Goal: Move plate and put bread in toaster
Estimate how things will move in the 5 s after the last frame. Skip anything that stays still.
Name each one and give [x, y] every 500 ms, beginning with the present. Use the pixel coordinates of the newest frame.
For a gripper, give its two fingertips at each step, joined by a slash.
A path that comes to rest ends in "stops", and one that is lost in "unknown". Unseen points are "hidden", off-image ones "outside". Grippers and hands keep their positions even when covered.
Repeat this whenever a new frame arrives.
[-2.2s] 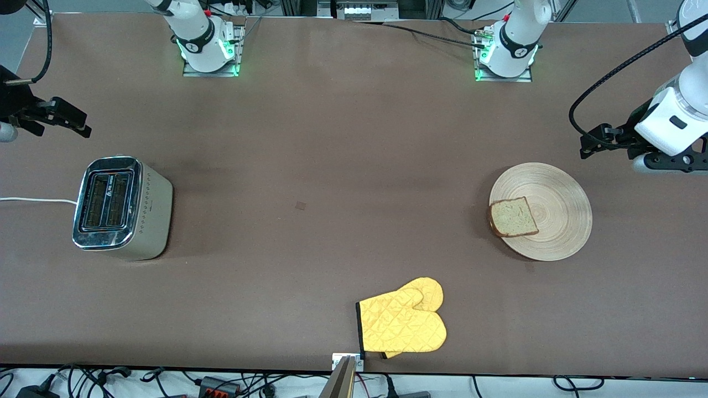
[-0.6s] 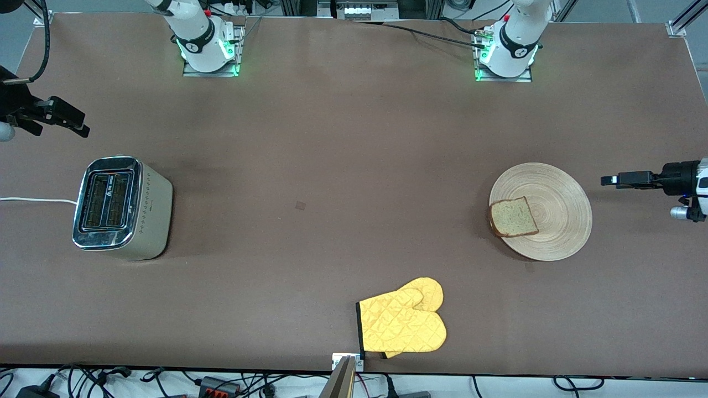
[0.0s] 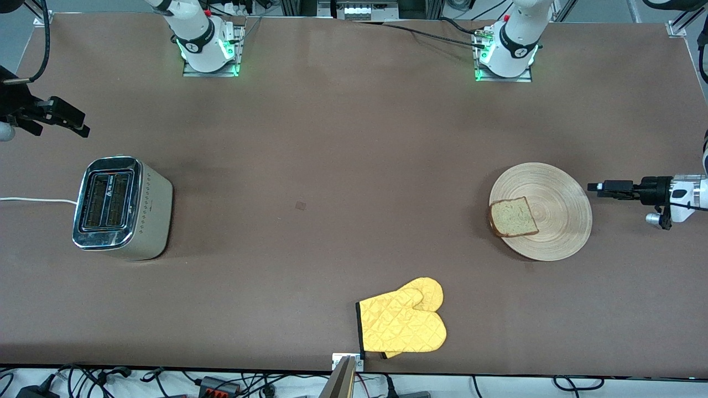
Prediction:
round wooden plate: [541, 211] [541, 211] [540, 211] [530, 212] [511, 214] [462, 217] [404, 216] [345, 214] [327, 203] stops
slice of bread: [513, 217] [513, 217] [513, 217] [500, 216] [479, 216] [430, 218] [371, 217] [312, 216] [295, 205] stops
robot's left gripper: [588, 188]/[597, 194] [587, 195]/[594, 199] [576, 200]/[581, 203] [572, 201]/[572, 202] [555, 208]/[555, 209] [503, 214]/[504, 215] [444, 211]/[444, 212] [386, 209]/[387, 209] [368, 199]/[369, 199] [366, 200]/[369, 202] [403, 209]/[408, 211]
robot's right gripper: [42, 132]/[85, 134] [42, 132]/[85, 134] [42, 132]/[85, 134] [42, 132]/[85, 134] [42, 132]/[85, 134] [43, 132]/[86, 134] [44, 132]/[87, 134] [55, 138]/[96, 139] [111, 166]/[150, 163] [157, 186]/[192, 181] [205, 199]/[236, 194]

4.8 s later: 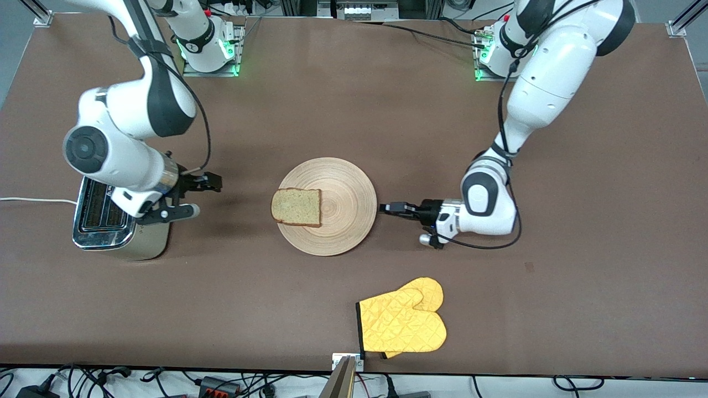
slice of bread: [297, 207] [297, 207] [297, 207] [297, 207] [297, 207] [297, 207] [272, 207] [209, 203] [137, 193] [94, 185] [97, 190]
robot's left gripper: [380, 208]/[385, 210] [450, 207]/[454, 211] [551, 172]/[560, 176] [564, 154]/[594, 165] [548, 155]/[582, 170] [565, 164]/[607, 169] [557, 155]/[598, 154] stops
robot's right gripper: [185, 195]/[218, 189] [223, 207]/[252, 203] [254, 207]/[275, 206] [265, 207]/[281, 206] [268, 209]/[279, 208] [272, 209]/[274, 209] [259, 208]/[261, 208] [178, 199]/[180, 199] [103, 186]/[106, 186] [60, 179]/[63, 179] [65, 186]/[69, 186]

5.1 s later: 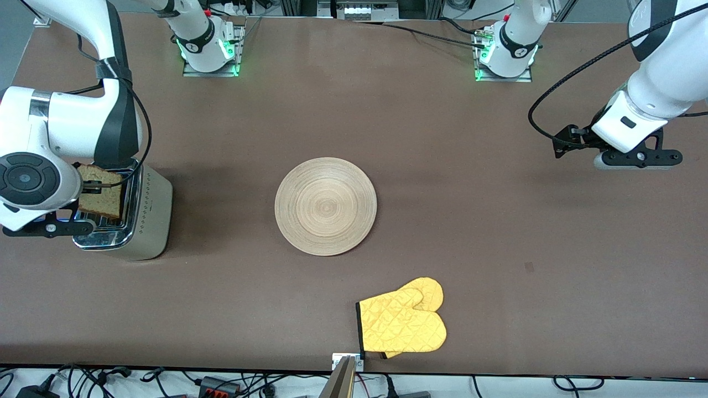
slice of bread: [98, 191] [101, 192] [104, 195] [106, 198] [109, 201] stops
robot's right gripper: [66, 186]/[69, 186] [69, 185]/[72, 186] [72, 194]/[75, 194] [66, 192]/[82, 193] [42, 193]/[94, 195] [73, 183]/[118, 185] [69, 179]/[112, 182] [47, 180]/[90, 183] [27, 178]/[70, 181] [41, 158]/[83, 161] [42, 145]/[85, 145]

